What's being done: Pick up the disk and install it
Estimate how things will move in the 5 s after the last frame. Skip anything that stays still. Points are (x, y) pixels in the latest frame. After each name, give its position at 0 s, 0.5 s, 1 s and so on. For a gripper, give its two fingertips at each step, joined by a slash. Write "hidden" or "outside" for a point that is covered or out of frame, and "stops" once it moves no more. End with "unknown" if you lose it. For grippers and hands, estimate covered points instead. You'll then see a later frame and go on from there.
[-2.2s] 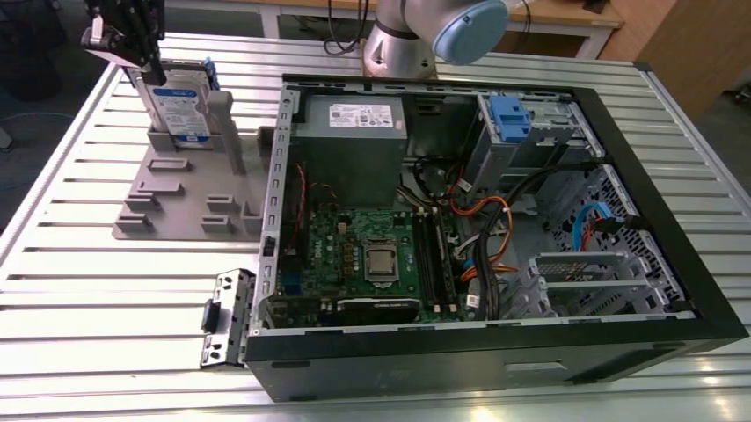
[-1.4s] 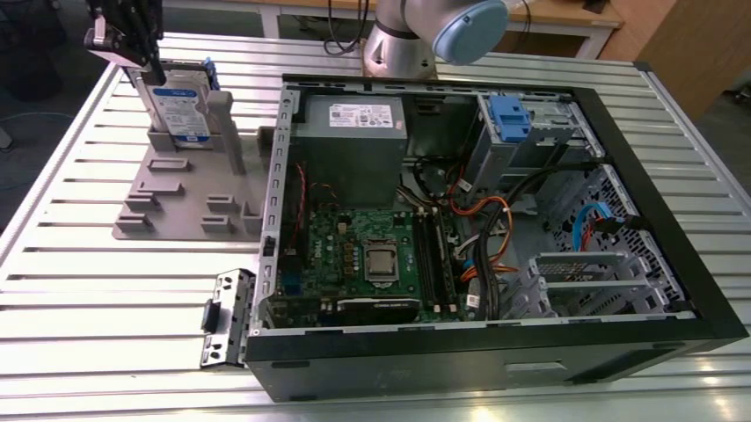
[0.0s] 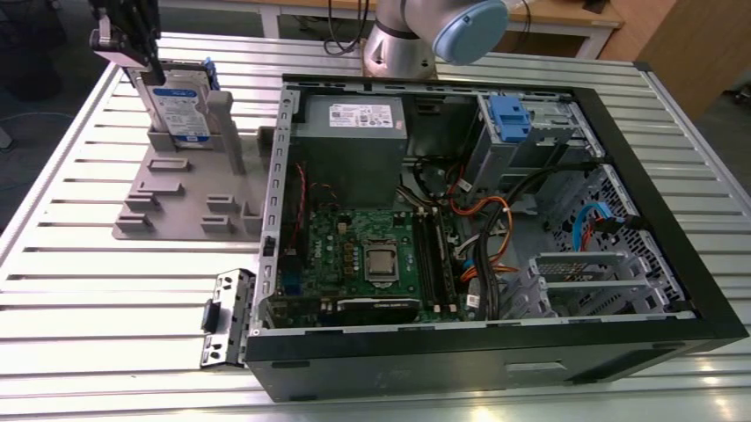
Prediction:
gripper: (155, 80)/(155, 80) (155, 80)/(155, 80) (155, 80)/(155, 80) (157, 77)/(154, 84) (159, 71)/(151, 88) (160, 66)/(149, 91) (160, 66)/(149, 91) (160, 64)/(149, 89) (163, 59)/(152, 84) stops

